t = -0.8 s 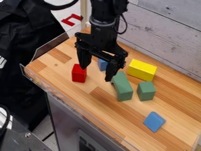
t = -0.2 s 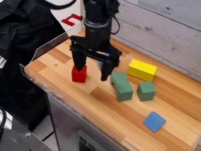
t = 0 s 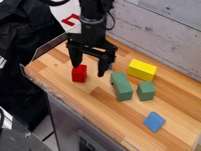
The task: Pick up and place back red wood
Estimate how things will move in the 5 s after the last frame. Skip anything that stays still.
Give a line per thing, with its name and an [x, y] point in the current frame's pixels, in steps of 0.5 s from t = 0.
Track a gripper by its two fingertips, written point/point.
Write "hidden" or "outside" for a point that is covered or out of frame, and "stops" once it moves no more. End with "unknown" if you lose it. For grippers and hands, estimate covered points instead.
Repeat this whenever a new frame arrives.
red wooden cube: [79, 73] [79, 73] [79, 73] [79, 73] [79, 72] [79, 71] [75, 67] [69, 62] [64, 57] [63, 56] [63, 59]
black robot gripper: [76, 67]/[100, 77] [68, 66]/[93, 72] [64, 67]/[89, 71] [65, 72]/[89, 76] [66, 75]/[88, 78] [69, 77]/[87, 79] [66, 73]/[83, 74] [61, 69]/[79, 69] [57, 65]/[74, 63] [55, 60]/[74, 58] [54, 55]/[77, 54]

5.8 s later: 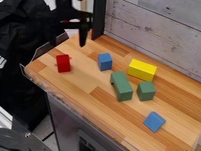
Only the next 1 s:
black robot gripper: [54, 47]/[82, 47] [69, 57]/[96, 60] [79, 63]/[105, 68]

